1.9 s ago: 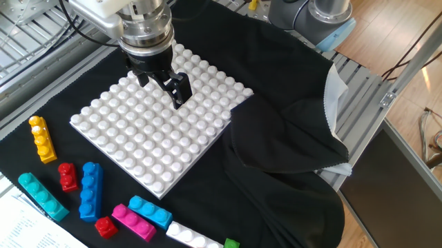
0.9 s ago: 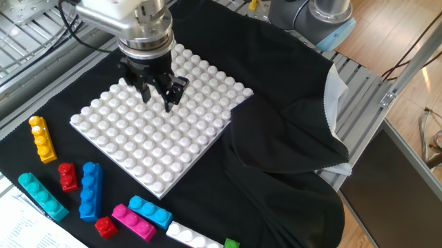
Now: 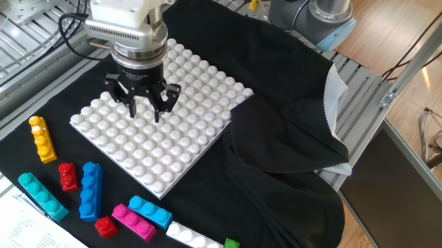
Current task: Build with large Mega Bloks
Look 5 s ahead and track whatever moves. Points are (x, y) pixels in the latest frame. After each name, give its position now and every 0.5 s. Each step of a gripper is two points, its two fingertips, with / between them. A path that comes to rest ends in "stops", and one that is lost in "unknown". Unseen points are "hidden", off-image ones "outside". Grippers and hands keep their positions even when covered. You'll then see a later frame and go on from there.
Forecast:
gripper: (156, 118)/(134, 114) (160, 118)/(137, 111) (134, 112)/(109, 110) (107, 114)/(78, 117) (94, 122)/(65, 127) (89, 124)/(61, 125) (69, 127)/(38, 130) (50, 124)/(19, 130) (42, 132)/(12, 139) (42, 137)/(14, 144) (43, 143)/(15, 150)

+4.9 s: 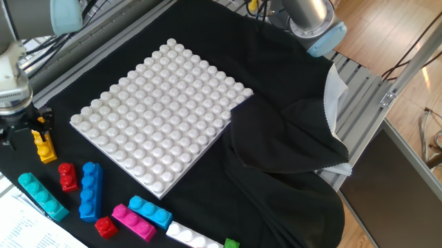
yellow four-stud block: (43, 140) (43, 140) (43, 140) (42, 139) (41, 139) (40, 136) (43, 129) (50, 123) (57, 117) (68, 109) (77, 106)
gripper: (42, 141)/(15, 149) (45, 147)/(18, 154) (49, 151)/(23, 157) (54, 157)/(27, 163) (56, 156)/(32, 162) (51, 154)/(38, 157) (48, 149)/(40, 151) (53, 143)/(46, 144) (59, 137)/(50, 136) (61, 126)/(56, 123) (63, 127)/(58, 121)

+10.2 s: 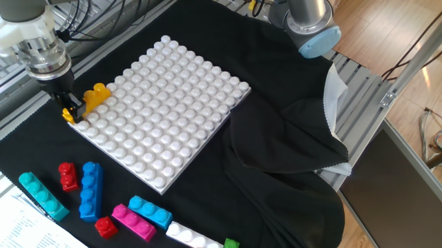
gripper: (77, 122)/(71, 118) (80, 126)/(67, 117) (81, 129)/(63, 118) (77, 126)/(60, 117) (68, 118)/(65, 116) (68, 116)/(67, 115) (71, 118)/(70, 118) (73, 122)/(72, 121) (73, 119)/(72, 118) (78, 115)/(75, 113) (84, 106)/(81, 104)

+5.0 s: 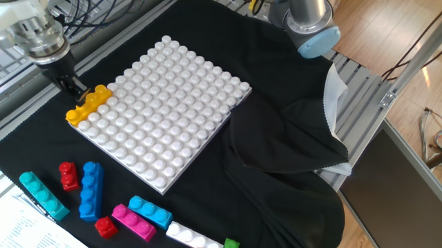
gripper: (83, 107)/(80, 106) (90, 97)/(88, 96) (92, 94)/(91, 94) (93, 97)/(92, 97) (94, 100)/(93, 99) (88, 112)/(69, 105) (80, 137)/(47, 130) (81, 155)/(46, 150) (81, 164)/(46, 165) (82, 167)/(56, 169) (80, 175)/(71, 175)

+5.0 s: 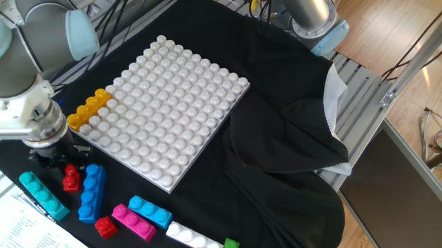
red two-stud block: (72, 178) (73, 163) (76, 148) (84, 142) (90, 137) (95, 130) (97, 130) (97, 130) (100, 131) stops
gripper: (80, 175)/(71, 175) (77, 162)/(76, 162) (82, 143)/(81, 143) (92, 139)/(91, 139) (98, 134)/(97, 134) (100, 127)/(100, 127) (102, 129)/(102, 128) (107, 128)/(106, 128) (114, 126)/(97, 119) (104, 122)/(103, 122) (101, 128)/(100, 128)

